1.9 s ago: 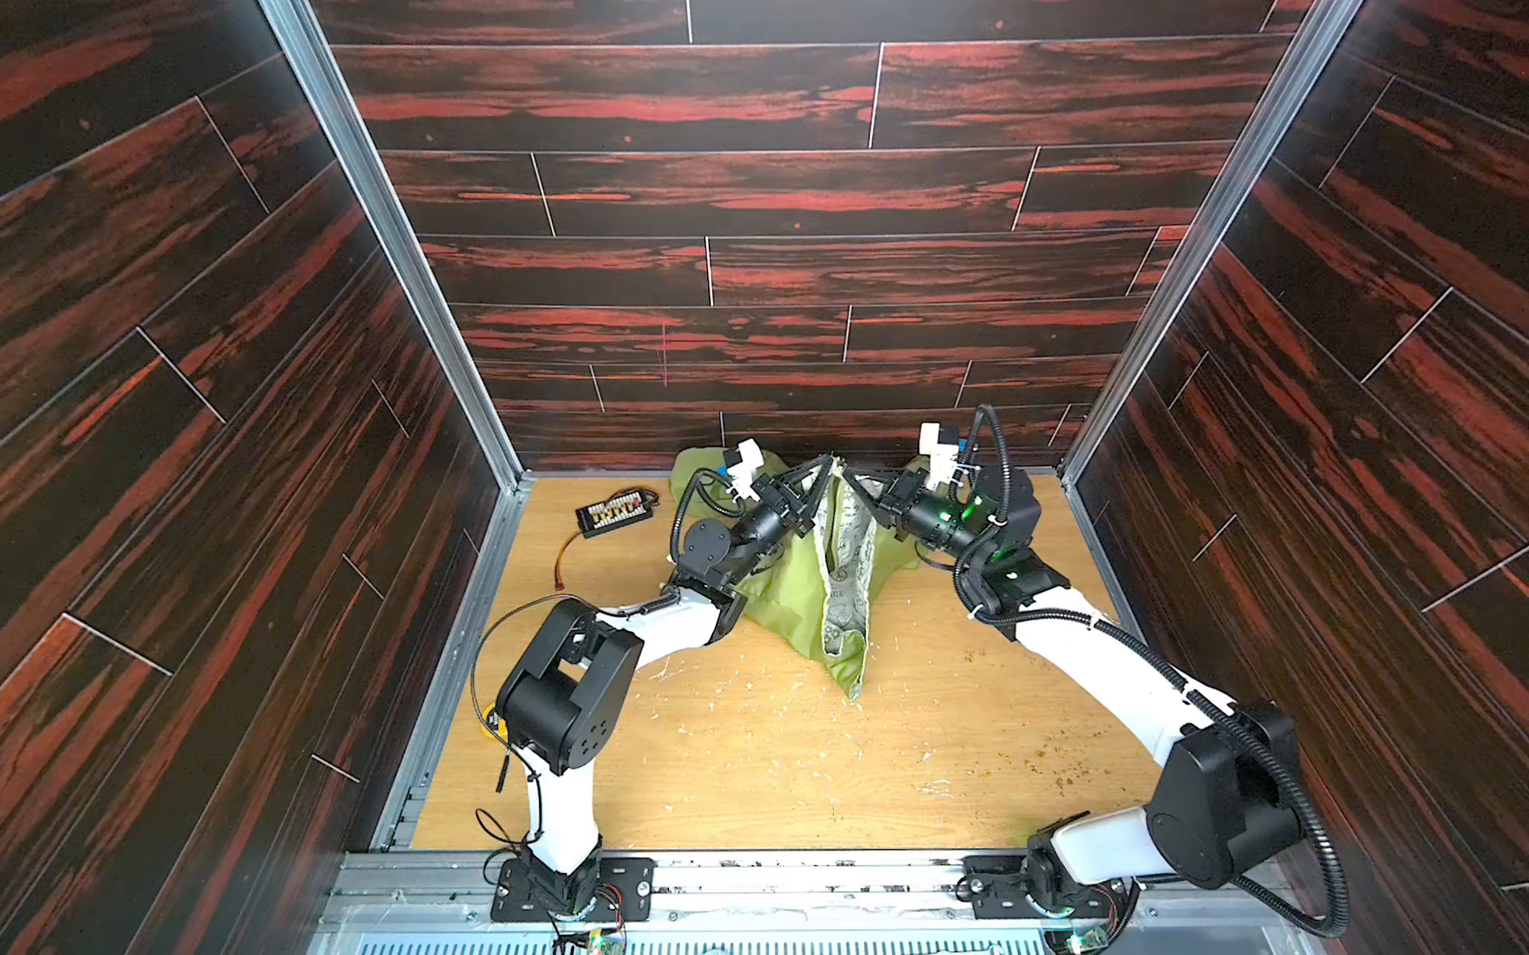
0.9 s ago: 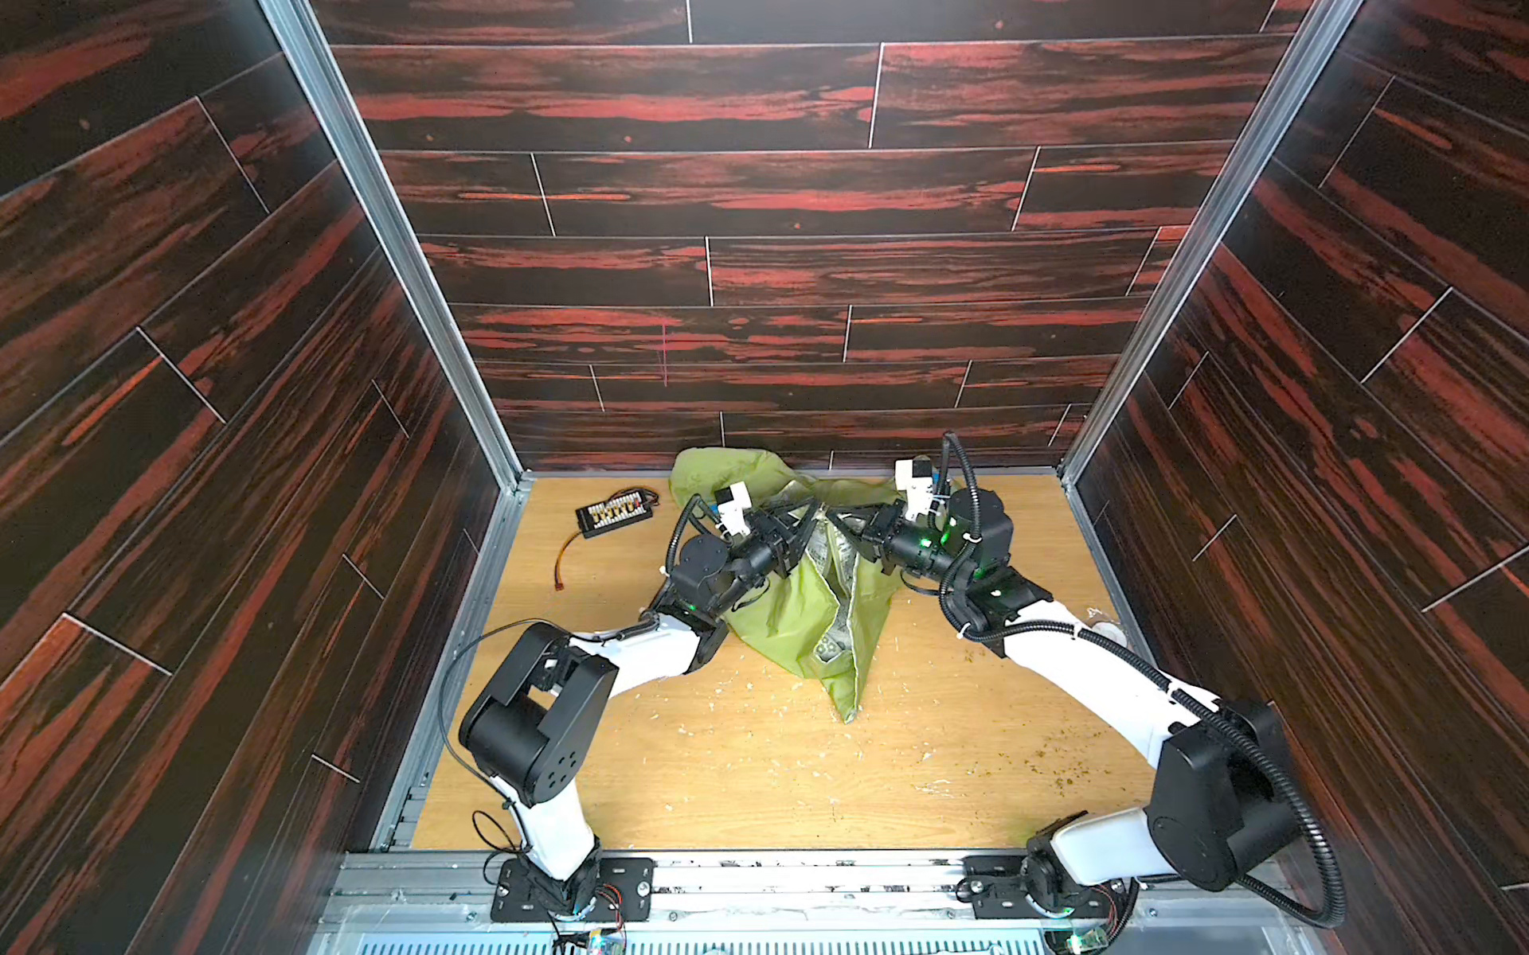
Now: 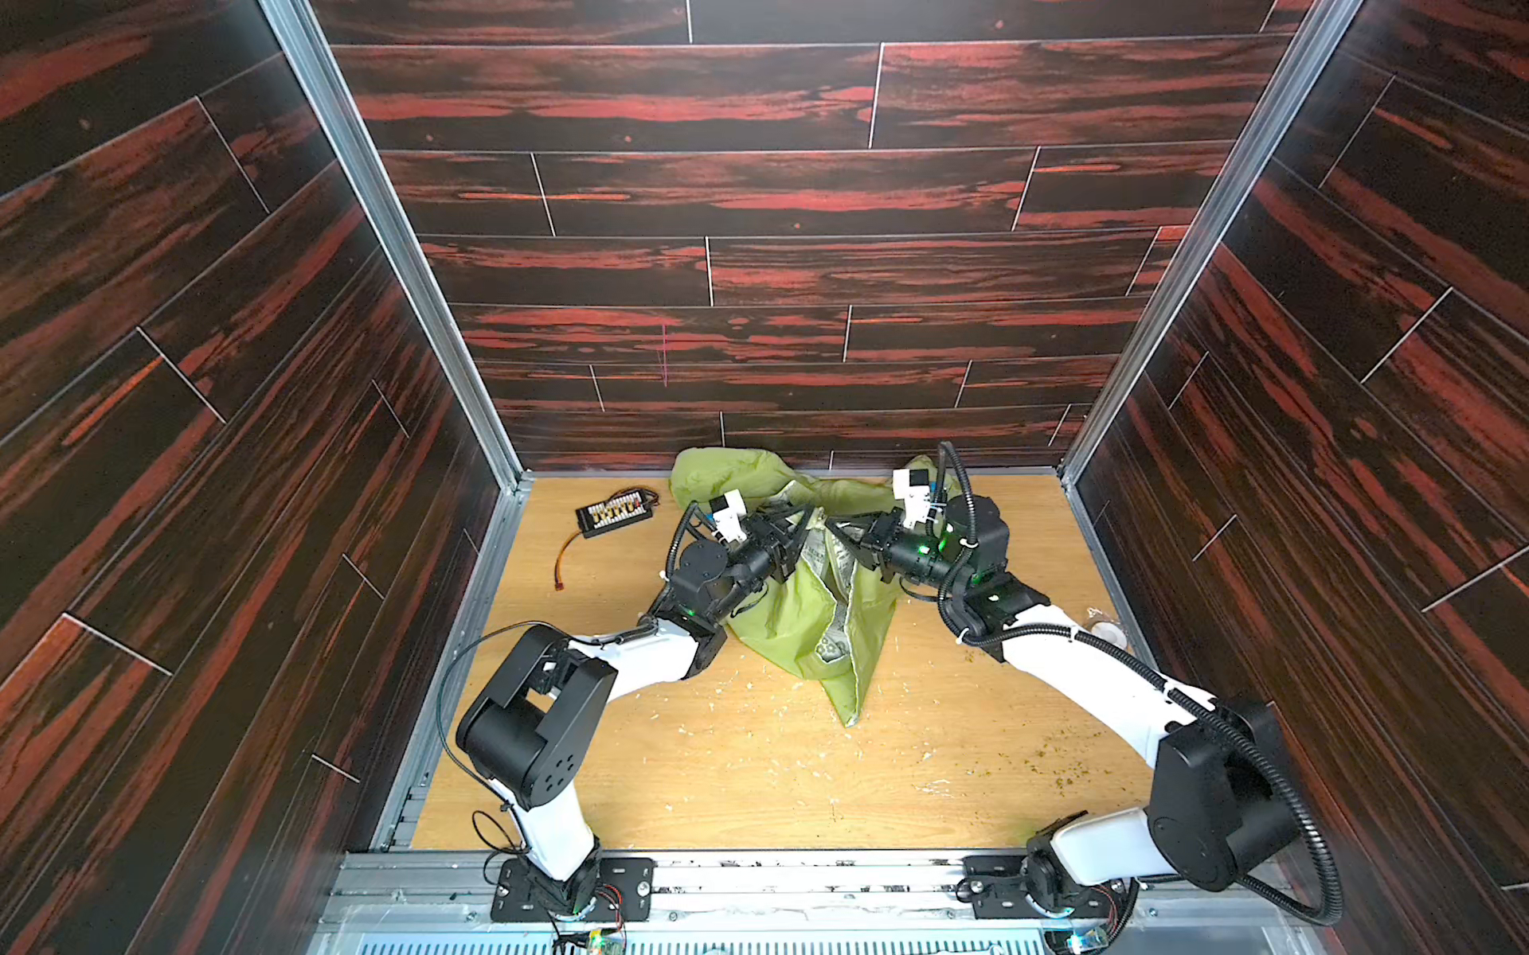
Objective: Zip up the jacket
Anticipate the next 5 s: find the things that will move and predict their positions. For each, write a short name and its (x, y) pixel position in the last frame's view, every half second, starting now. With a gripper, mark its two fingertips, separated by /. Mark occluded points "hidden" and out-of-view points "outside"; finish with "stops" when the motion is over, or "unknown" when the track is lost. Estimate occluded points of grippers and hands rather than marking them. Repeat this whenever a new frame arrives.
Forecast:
robot's left gripper: (811, 510)/(810, 505) (812, 506)/(812, 506) (820, 502)/(820, 501) (818, 503)/(818, 502) (825, 504)/(825, 504) (831, 522)/(831, 521) (831, 519)/(831, 519) (831, 521)/(831, 520) (839, 518)/(839, 518) stops
robot's right gripper: (827, 522)/(827, 522) (827, 528)/(827, 529) (826, 530)/(827, 531) (810, 554)/(814, 563) (888, 541)/(891, 551) (878, 531)/(878, 544) (845, 532)/(845, 547) (843, 520)/(842, 537) (825, 519)/(823, 537) (830, 507)/(824, 526) (841, 505)/(836, 520)

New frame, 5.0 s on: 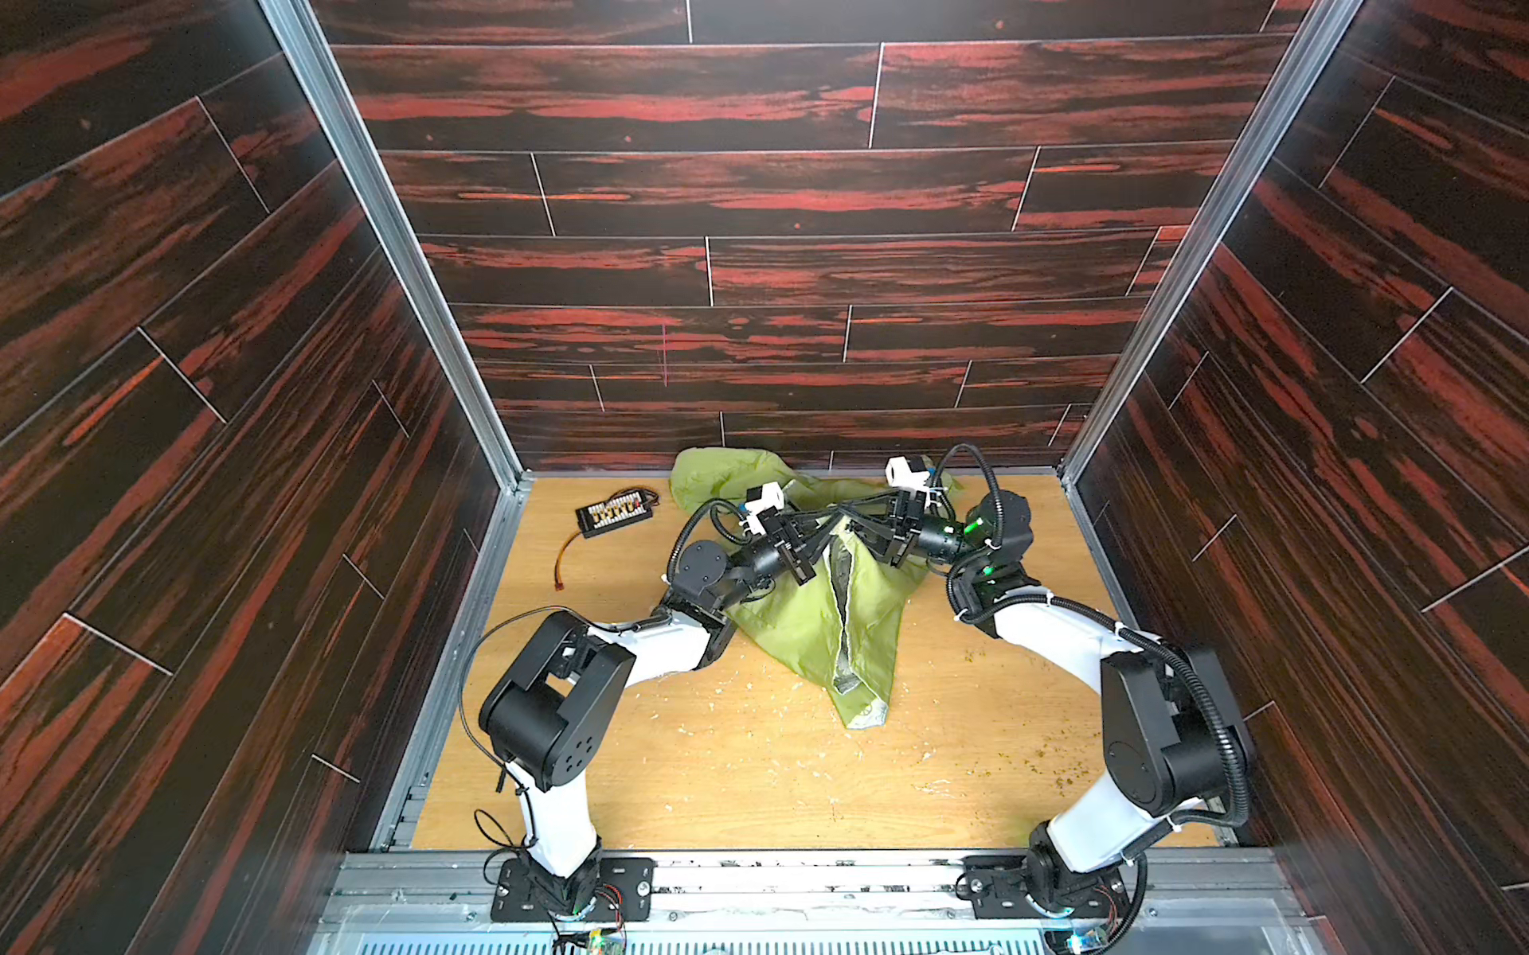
robot's left gripper: (844, 512)/(843, 511) (843, 512)/(843, 512) (844, 514)/(844, 513) (844, 517)/(844, 516) (844, 536)/(839, 521) (865, 561)/(863, 546) (867, 559)/(867, 558) (862, 580)/(863, 579) (857, 598)/(858, 597) stops
robot's right gripper: (841, 505)/(836, 520) (847, 510)/(846, 515) (849, 513)/(848, 514) (851, 517)/(851, 518) (850, 531)/(850, 532) (847, 537)/(847, 538) (848, 534)/(848, 535) (844, 550)/(844, 551) (846, 569)/(846, 570) stops

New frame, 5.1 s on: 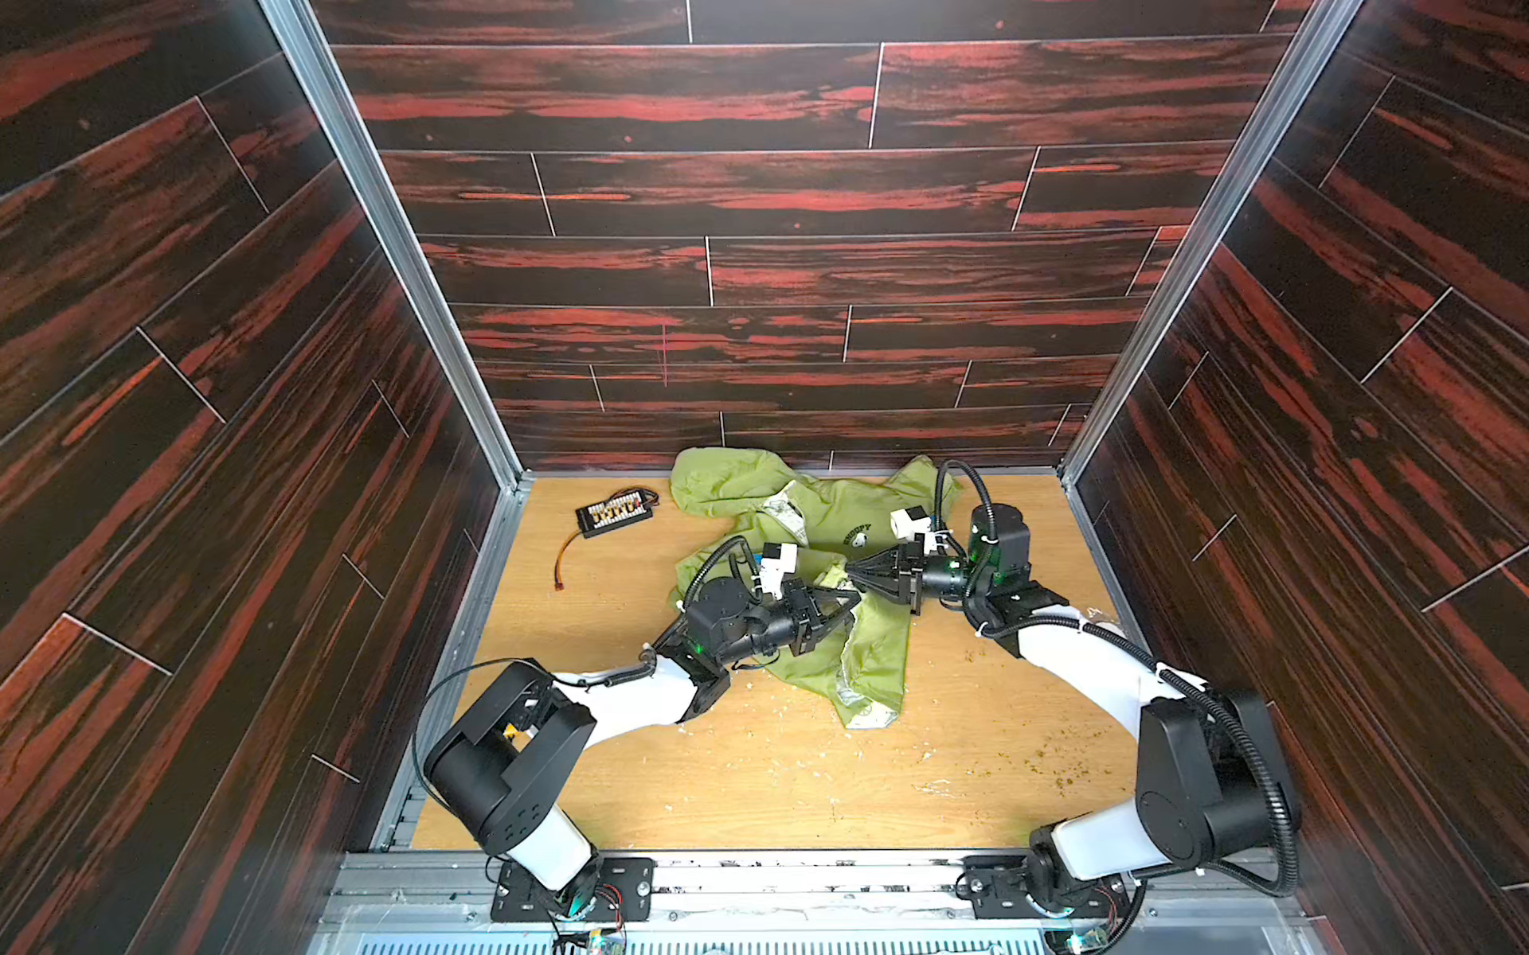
robot's left gripper: (857, 599)/(858, 597) (857, 602)/(858, 600) (858, 613)/(859, 611) (837, 633)/(838, 631) (811, 669)/(812, 668) (806, 662)/(811, 654) (795, 660)/(802, 651) (818, 663)/(825, 655) (833, 655)/(833, 655) (844, 645)/(845, 645) (861, 627)/(861, 627)
robot's right gripper: (847, 567)/(847, 571) (847, 563)/(847, 565) (855, 560)/(857, 573) (853, 603)/(861, 617) (828, 657)/(839, 670) (826, 653)/(837, 666) (825, 649)/(835, 663) (825, 648)/(835, 662) (845, 635)/(854, 648) (847, 638)/(855, 650) (857, 616)/(864, 629)

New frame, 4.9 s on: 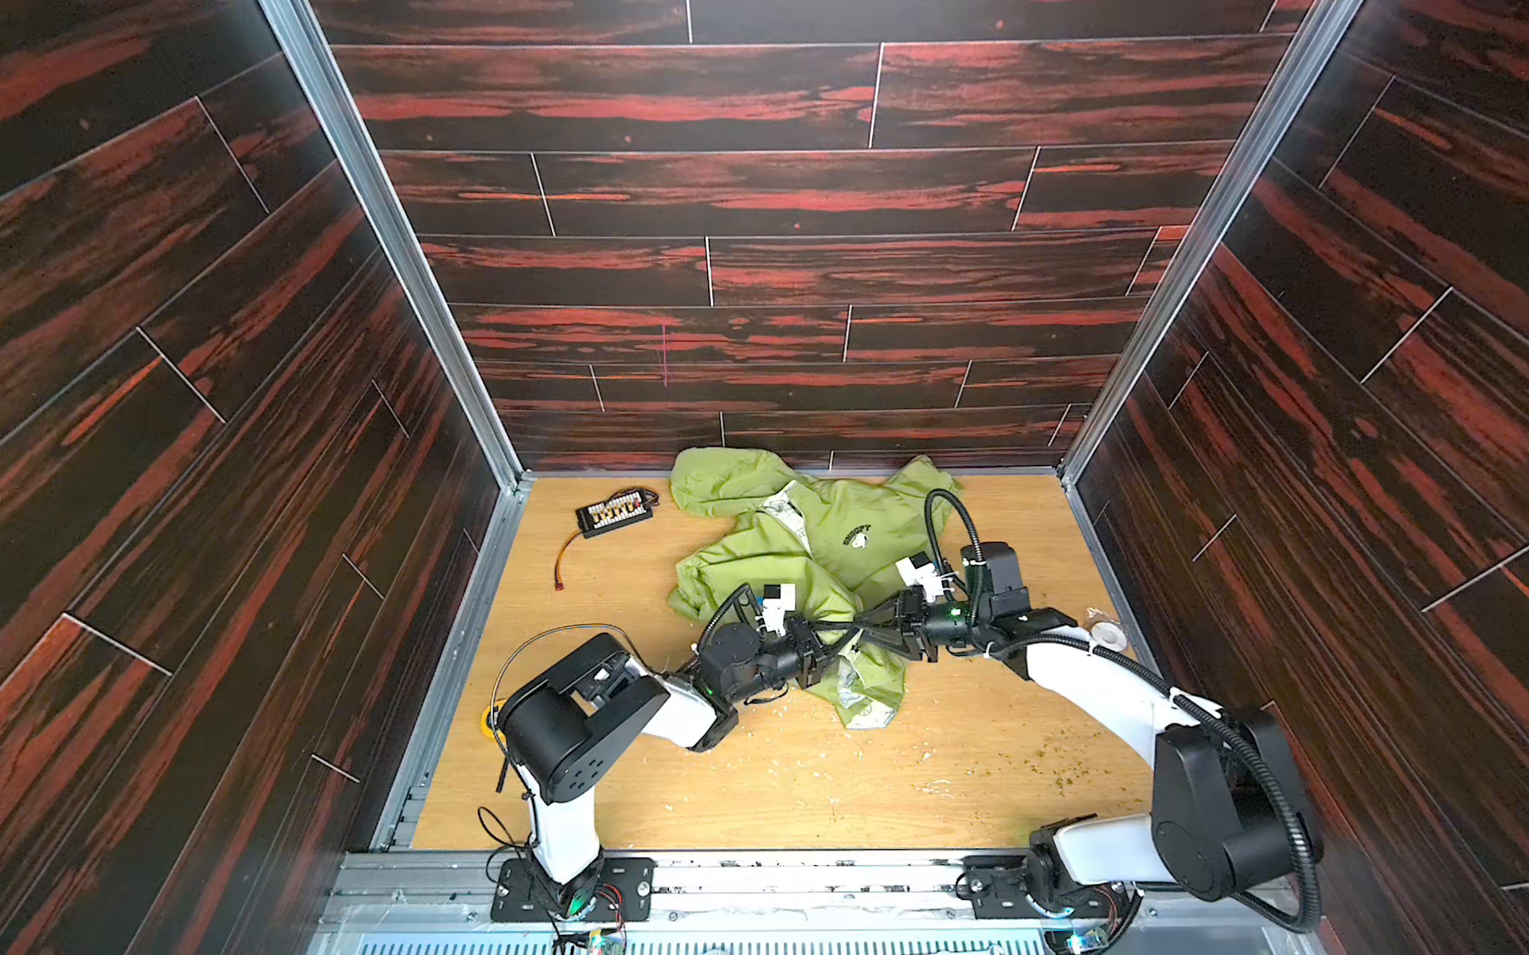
robot's left gripper: (858, 630)/(858, 630) (868, 617)/(868, 617) (829, 651)/(829, 651) (825, 678)/(830, 668) (802, 681)/(810, 669) (823, 701)/(832, 688) (828, 715)/(838, 702) (837, 720)/(847, 706) (833, 712)/(838, 703) (823, 680)/(825, 676) (833, 642)/(836, 639)
robot's right gripper: (854, 621)/(862, 634) (857, 603)/(865, 619) (875, 623)/(889, 637) (877, 636)/(892, 650) (876, 635)/(891, 650) (877, 633)/(891, 647) (878, 632)/(891, 647) (881, 631)/(894, 645) (883, 635)/(897, 650) (883, 629)/(896, 644) (876, 615)/(885, 629)

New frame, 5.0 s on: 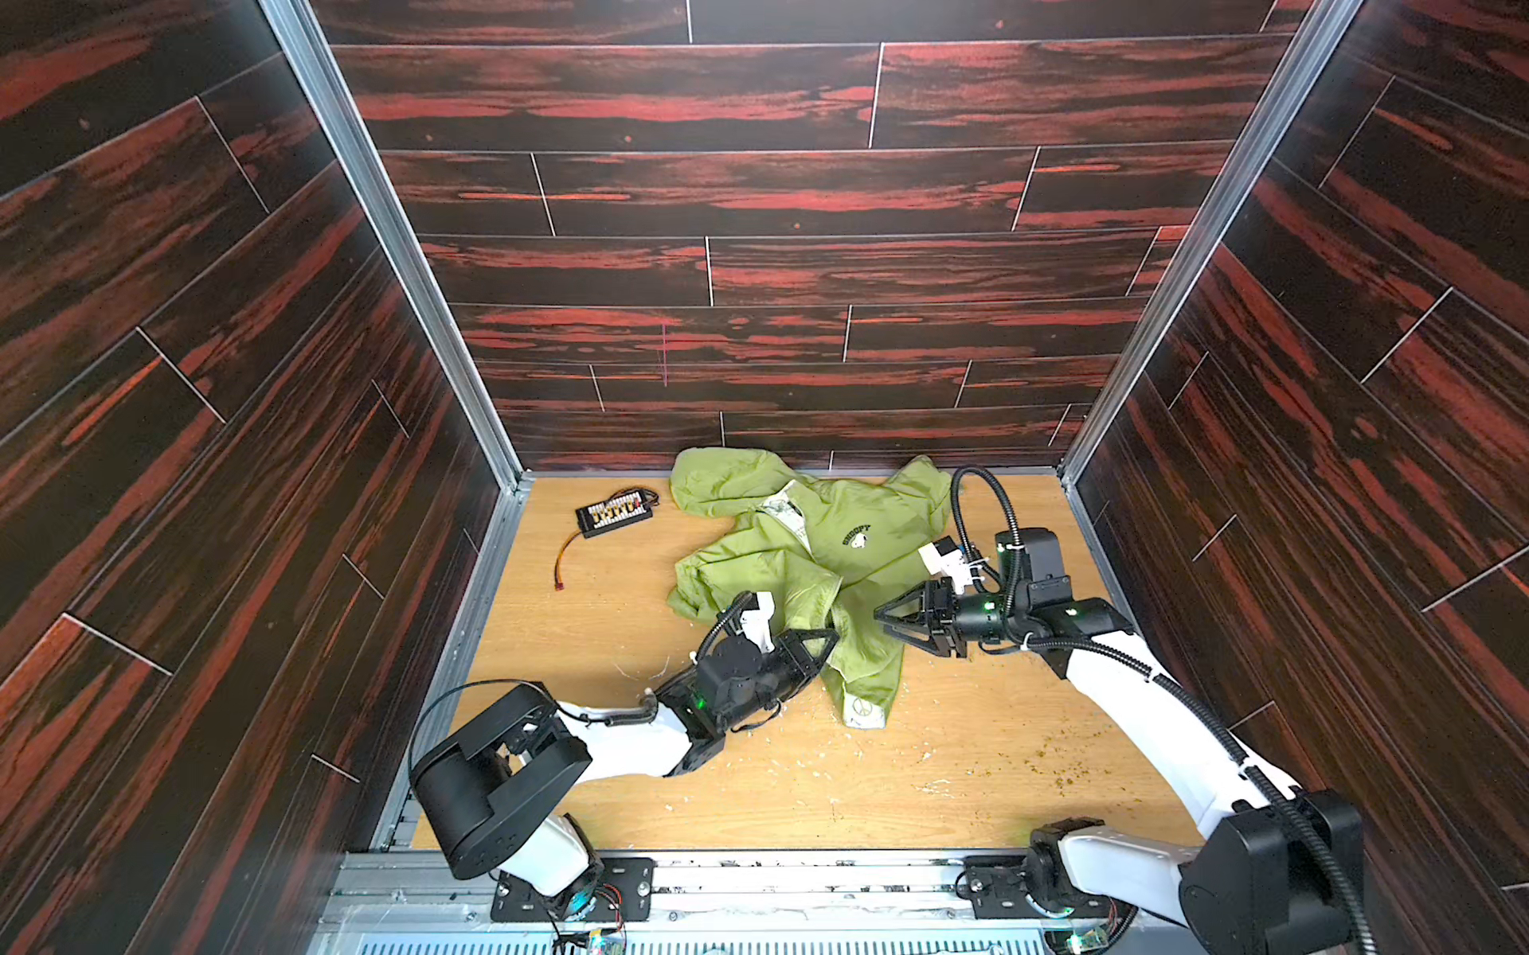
green jacket: (815, 563) (817, 542) (813, 536) (812, 552) (810, 565) (797, 591) (780, 629) (783, 633) (789, 632) (819, 630) (850, 627)
robot's left gripper: (834, 640)/(837, 637) (831, 566)/(832, 563) (824, 531)/(824, 526) (757, 580)/(758, 575) (753, 607)/(755, 602) (709, 573)/(711, 568) (721, 547)/(725, 543) (707, 579)/(711, 574) (703, 606)/(707, 601) (705, 610)/(708, 606) (744, 555)/(747, 551)
robot's right gripper: (875, 614)/(884, 628) (866, 573)/(871, 588) (862, 518)/(866, 534) (931, 533)/(949, 557) (900, 529)/(919, 559) (903, 598)/(903, 599) (873, 663)/(891, 684) (845, 529)/(873, 547) (776, 534)/(808, 546) (802, 555)/(803, 556) (957, 478)/(958, 479)

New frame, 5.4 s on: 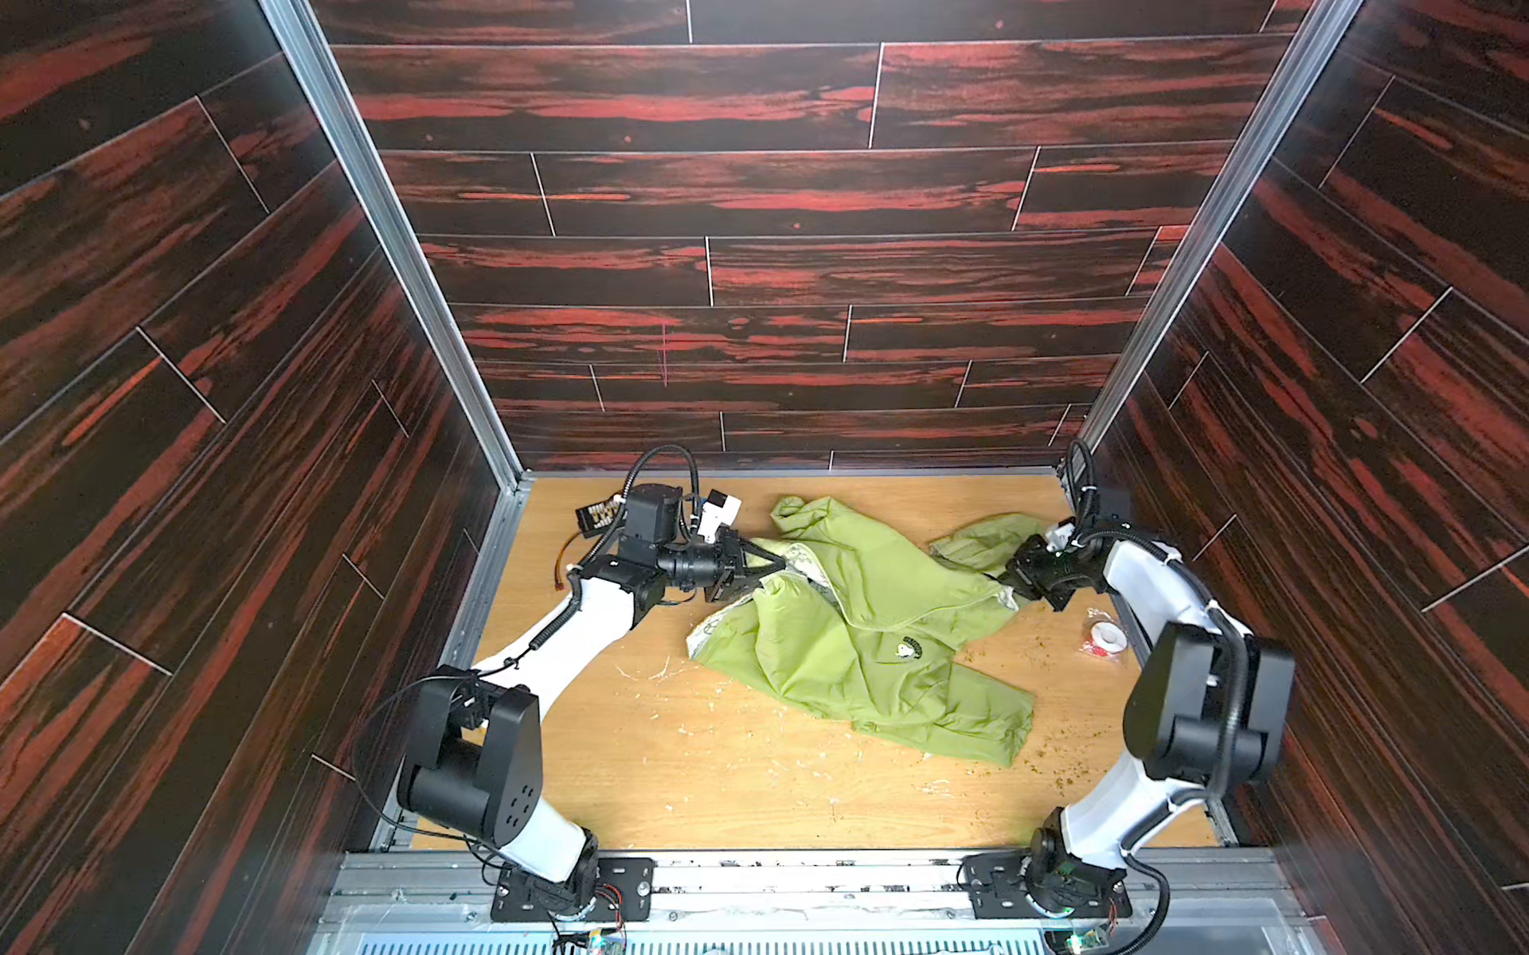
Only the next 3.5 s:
robot's left gripper: (781, 568)/(784, 564) (776, 581)/(779, 577) (779, 567)/(782, 563) (781, 559)/(782, 555) (780, 566)/(782, 561) (755, 615)/(762, 605) (727, 633)/(741, 617) (714, 646)/(729, 631)
robot's right gripper: (999, 579)/(1000, 580) (1011, 530)/(1033, 556) (833, 525)/(843, 540) (789, 561)/(797, 576) (789, 588)/(800, 603) (786, 616)/(799, 632) (785, 638)/(800, 653) (782, 635)/(798, 649)

